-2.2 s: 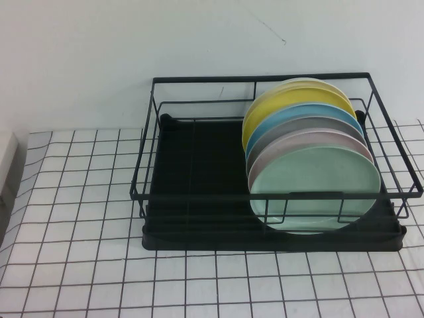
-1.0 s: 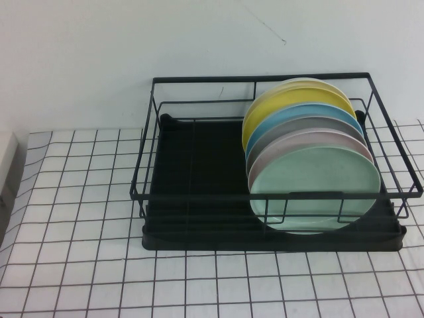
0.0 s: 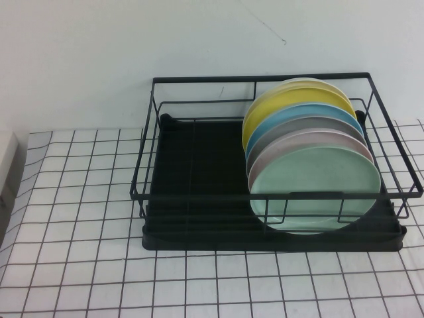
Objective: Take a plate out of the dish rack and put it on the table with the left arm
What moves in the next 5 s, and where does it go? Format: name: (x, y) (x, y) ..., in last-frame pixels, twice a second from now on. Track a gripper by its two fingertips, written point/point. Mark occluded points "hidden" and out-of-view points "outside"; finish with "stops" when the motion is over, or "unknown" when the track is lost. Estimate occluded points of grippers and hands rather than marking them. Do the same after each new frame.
mint green plate: (315, 190) (315, 190) (315, 190) (315, 190) (315, 190) (315, 190) (316, 190) (318, 191) (325, 176) (352, 103) (347, 121)
robot's left gripper: outside outside outside outside outside (132, 97)/(132, 97) (260, 128)/(266, 136) (293, 153)/(304, 177) (295, 162)/(297, 168) (331, 69)/(334, 76) (335, 112)/(341, 116)

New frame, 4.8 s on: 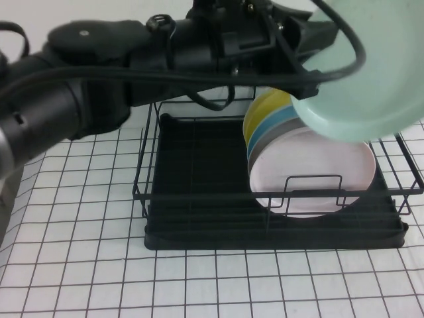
mint green plate: (368, 60) (317, 213) (295, 272) (286, 284) (292, 298) stops
robot's left gripper: (331, 31)/(338, 35) (284, 212)/(290, 215) (247, 246)/(252, 248) (235, 253)/(259, 260) (240, 232)/(253, 237) (162, 138)/(162, 139) (13, 126)/(13, 126) outside outside outside outside

